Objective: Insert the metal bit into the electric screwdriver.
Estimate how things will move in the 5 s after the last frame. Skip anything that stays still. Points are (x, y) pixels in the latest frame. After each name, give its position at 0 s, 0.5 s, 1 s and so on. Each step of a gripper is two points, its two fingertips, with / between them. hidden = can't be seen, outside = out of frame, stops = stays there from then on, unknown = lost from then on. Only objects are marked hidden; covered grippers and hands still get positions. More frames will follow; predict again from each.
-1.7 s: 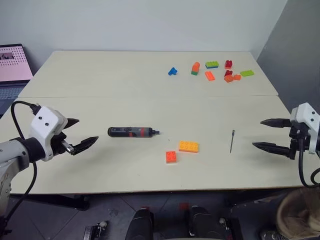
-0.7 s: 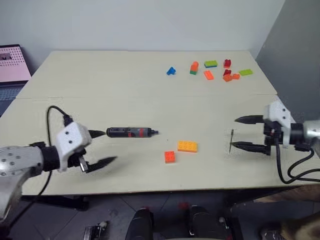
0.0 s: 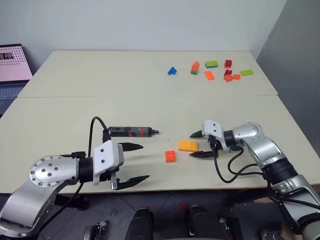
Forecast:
yellow rectangular brick: (188, 146) (214, 138) (239, 131) (259, 125) (258, 125) (259, 125) (260, 126) (260, 125) (257, 123) (258, 123) (259, 124)
orange square brick: (170, 157) (170, 157) (169, 157) (167, 157) (167, 157) (167, 157) (183, 143) (230, 122) (263, 121) (265, 122) (267, 123)
left gripper: (143, 147)/(150, 175) (157, 141)/(163, 170) (171, 135)/(177, 164) (175, 132)/(181, 161) (144, 146)/(150, 173) (134, 152)/(140, 179) (147, 144)/(153, 172) (172, 133)/(179, 161) (181, 130)/(188, 158) (160, 124)/(167, 150) (135, 120)/(141, 141)
right gripper: (190, 137)/(189, 155) (216, 132)/(212, 145) (242, 127)/(234, 136) (264, 123)/(252, 131) (213, 134)/(207, 154) (172, 146)/(172, 164) (184, 138)/(181, 149) (233, 119)/(226, 126) (266, 120)/(255, 122) (255, 119)/(241, 128) (223, 125)/(213, 146)

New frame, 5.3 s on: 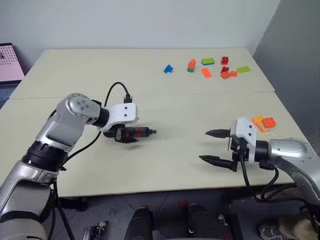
orange square brick: (269, 123) (270, 123) (272, 125) (271, 124) hidden hidden hidden hidden hidden (265, 122) (261, 120)
dark gray electric screwdriver: (129, 132) (130, 132) (133, 130) (133, 130) (143, 126) (155, 121) (166, 116) (164, 118) (162, 119) (161, 119) (159, 119)
left gripper: (134, 125)/(138, 140) (139, 127)/(143, 144) (145, 127)/(149, 140) (147, 127)/(150, 136) (153, 118)/(158, 126) (159, 108)/(167, 115) (166, 98)/(175, 104) (162, 101)/(172, 106) (160, 103)/(170, 108) (159, 103)/(169, 108) (157, 103)/(167, 108)
right gripper: (205, 133)/(198, 157) (201, 137)/(195, 160) (201, 139)/(195, 163) (202, 139)/(196, 163) (203, 130)/(197, 154) (204, 119)/(197, 144) (205, 108)/(197, 134) (217, 114)/(214, 139) (233, 119)/(234, 143) (222, 127)/(232, 140) (221, 131)/(227, 135)

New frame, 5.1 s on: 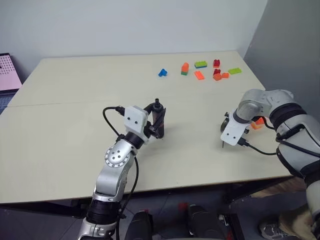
yellow rectangular brick: (254, 122) (253, 121) (253, 121) (256, 122) (259, 124) (261, 125) (262, 125) (262, 125) hidden hidden hidden
dark gray electric screwdriver: (158, 119) (158, 119) (158, 119) (160, 118) (167, 117) (170, 117) (174, 115) (175, 117) (174, 115) (172, 113) (171, 113)
thin metal bit: (223, 136) (217, 128) (211, 117) (201, 93) (193, 78) (192, 77) (193, 76) (188, 70) (179, 65) (176, 68) (174, 70)
left gripper: (156, 103)/(166, 108) (155, 103)/(166, 108) (155, 103)/(166, 108) (159, 102)/(169, 107) (166, 100)/(176, 106) (170, 100)/(180, 106) (173, 97)/(183, 104) (174, 100)/(185, 105) (173, 98)/(183, 103) (171, 96)/(182, 100) (170, 96)/(181, 100)
right gripper: (222, 131)/(226, 134) (216, 124)/(219, 127) (211, 117)/(213, 119) (199, 97)/(199, 99) (190, 85)/(189, 87) (188, 83)/(187, 86) (190, 83)/(189, 85) (186, 77)/(185, 79) (179, 72)/(177, 74) (176, 74)/(174, 76) (174, 76)/(172, 78)

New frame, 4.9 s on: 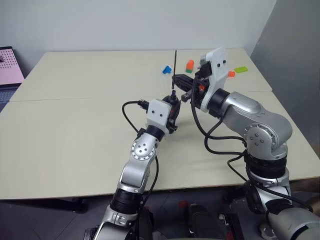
thin metal bit: (174, 70) (174, 71) (177, 71) (177, 74) (175, 76) (176, 77) (173, 76) (176, 78) stops
right gripper: (174, 76)/(172, 77) (174, 76)/(172, 78) (176, 77)/(174, 79) (175, 79)/(174, 80) (174, 80)/(173, 83) (175, 81)/(173, 83) (174, 81)/(171, 83) (175, 83)/(174, 86) (179, 79)/(173, 84) (184, 74)/(173, 82) (190, 68)/(173, 80)

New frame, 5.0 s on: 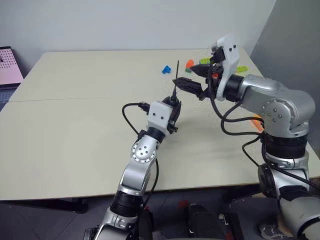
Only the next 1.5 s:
dark gray electric screwdriver: (172, 113) (166, 114) (159, 115) (154, 117)
thin metal bit: (177, 79) (180, 93) (184, 111) (186, 124)
left gripper: (170, 97)/(182, 101) (169, 102)/(176, 108) (167, 109)/(169, 118) (166, 115)/(164, 125)
right gripper: (190, 68)/(173, 80) (207, 77)/(194, 95) (223, 92)/(215, 115) (232, 103)/(226, 130)

